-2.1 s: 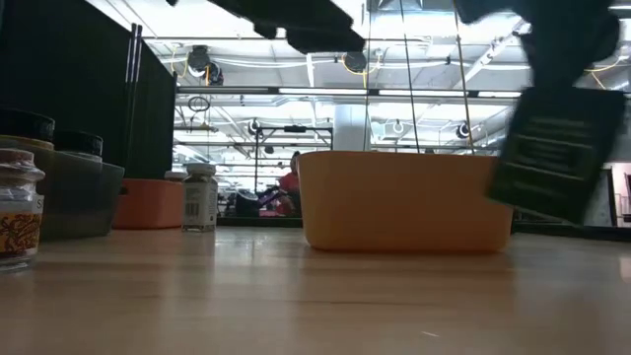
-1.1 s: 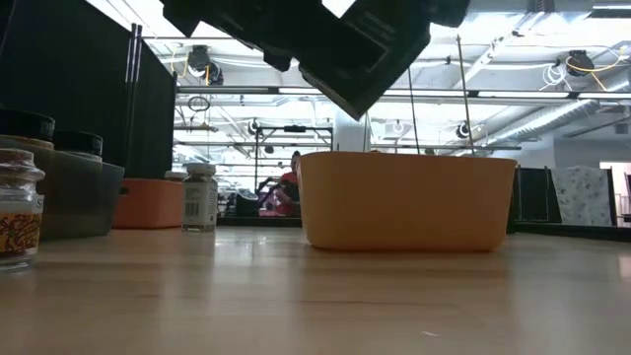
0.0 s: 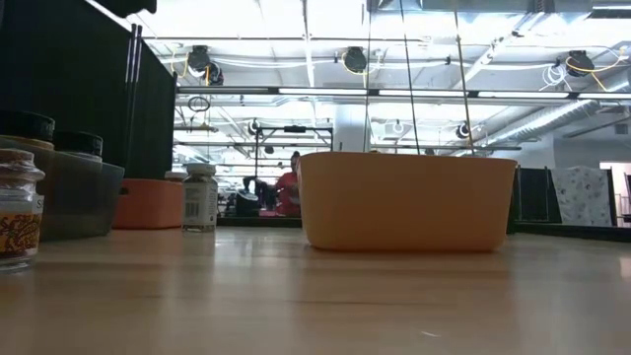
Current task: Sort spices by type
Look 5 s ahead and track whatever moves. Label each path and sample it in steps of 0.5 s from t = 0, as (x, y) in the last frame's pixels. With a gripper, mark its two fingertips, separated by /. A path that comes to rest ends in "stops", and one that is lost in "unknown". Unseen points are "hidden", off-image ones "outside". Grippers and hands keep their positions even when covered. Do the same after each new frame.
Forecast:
dark green spice tin: hidden hidden hidden hidden hidden (335, 0) (358, 0) (369, 0) (368, 0) hidden hidden

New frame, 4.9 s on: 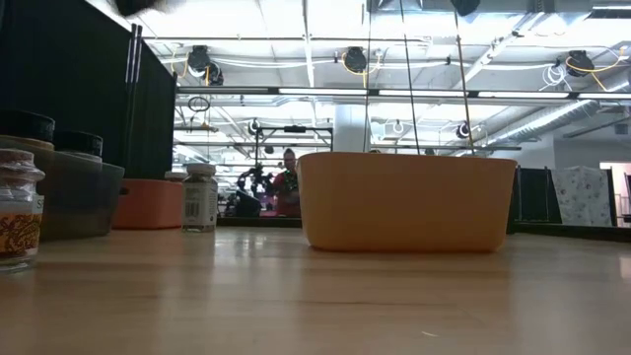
robot's left gripper: outside outside outside outside outside outside outside outside outside (201, 5)/outside outside
robot's right gripper: outside outside outside outside outside outside outside outside stops

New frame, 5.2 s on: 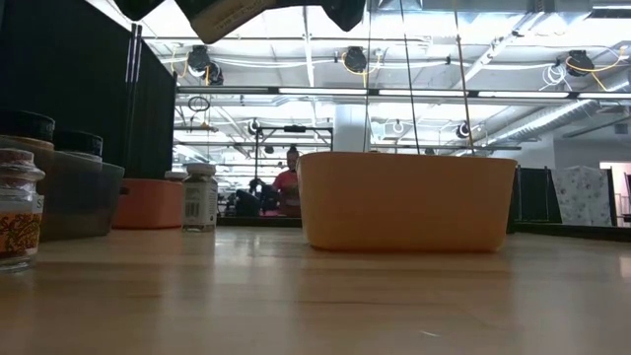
dark green spice tin: (216, 0) (187, 7) (54, 16) (0, 42) (11, 58) (17, 82) hidden hidden hidden hidden hidden
robot's left gripper: outside outside outside outside outside outside/(9, 55) outside/(14, 80) outside/(16, 120) (0, 131)/(21, 130) outside/(19, 141) outside/(28, 142)
robot's right gripper: outside/(236, 0) outside outside (274, 4)/(284, 28) (272, 20)/(283, 39) (272, 21)/(283, 39) (272, 21)/(283, 39) (268, 15)/(279, 35) stops

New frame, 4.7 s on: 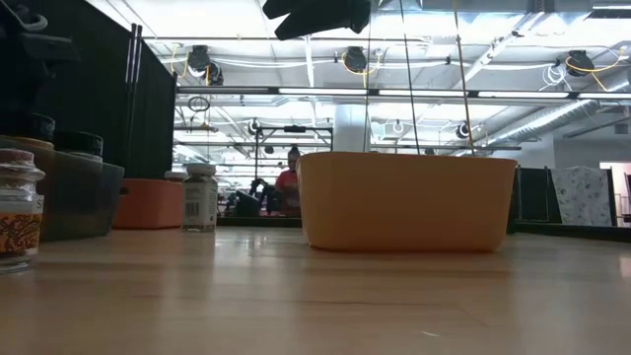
robot's left gripper: (2, 143)/(24, 143) outside/(25, 141) (72, 75)/(78, 62) (155, 7)/(130, 6) outside (169, 6)/(144, 2) (176, 24)/(160, 24) outside (159, 18)/(149, 15) (189, 21)/(184, 15) (184, 114)/(172, 110)
robot's right gripper: (269, 16)/(280, 35) (269, 16)/(280, 35) (273, 22)/(284, 41) (348, 59)/(362, 77) (385, 34)/(411, 66) (449, 125)/(472, 125) (464, 140)/(477, 139) (432, 135)/(445, 135) (265, 62)/(277, 72) (323, 75)/(334, 82) (367, 81)/(374, 87)

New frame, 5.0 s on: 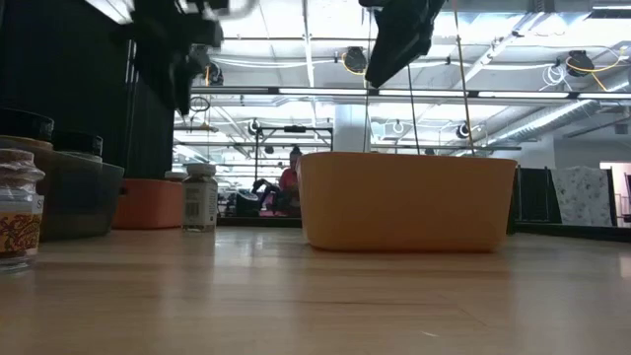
glass spice jar with white lid: (200, 197) (200, 197) (200, 197) (201, 197) (202, 197) (199, 197) (199, 197) (199, 197) (199, 197) (196, 181) (178, 134)
robot's left gripper: (184, 114)/(172, 110) (202, 140)/(192, 135) (209, 145)/(194, 138) (208, 168)/(193, 162) (208, 168)/(192, 162) (210, 160)/(195, 156) (205, 171)/(189, 165) (201, 191)/(184, 188) (206, 190)/(190, 188) (197, 182)/(184, 179) (187, 116)/(184, 116)
robot's right gripper: (367, 81)/(374, 87) (425, 87)/(428, 90) (430, 78)/(437, 85) (430, 88)/(435, 94) (424, 82)/(429, 89) (421, 79)/(426, 86) (421, 78)/(426, 86) (421, 78)/(426, 86) (419, 77)/(425, 85) stops

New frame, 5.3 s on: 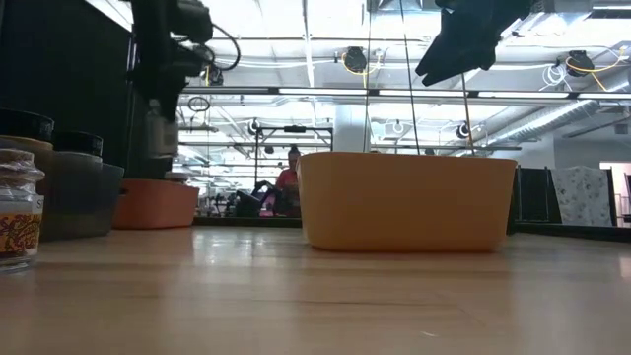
glass spice jar with white lid: (163, 129) (153, 162) (153, 180) (153, 195) stops
robot's left gripper: (157, 121)/(168, 121) (144, 153)/(157, 153) (146, 171)/(162, 172) (141, 176)/(161, 177) (147, 171)/(159, 173) (157, 153)/(167, 155) (156, 159)/(156, 160) (153, 169)/(153, 169) (166, 163)/(166, 163) (168, 130)/(168, 130) (165, 130)/(165, 130)
robot's right gripper: (417, 74)/(424, 83) (417, 74)/(424, 84) (416, 74)/(424, 84) (416, 74)/(424, 84) (414, 71)/(423, 82) (413, 70)/(422, 82) (409, 67)/(418, 79) (405, 80)/(414, 90) (403, 78)/(412, 89) (384, 46)/(395, 64) (379, 40)/(388, 58)

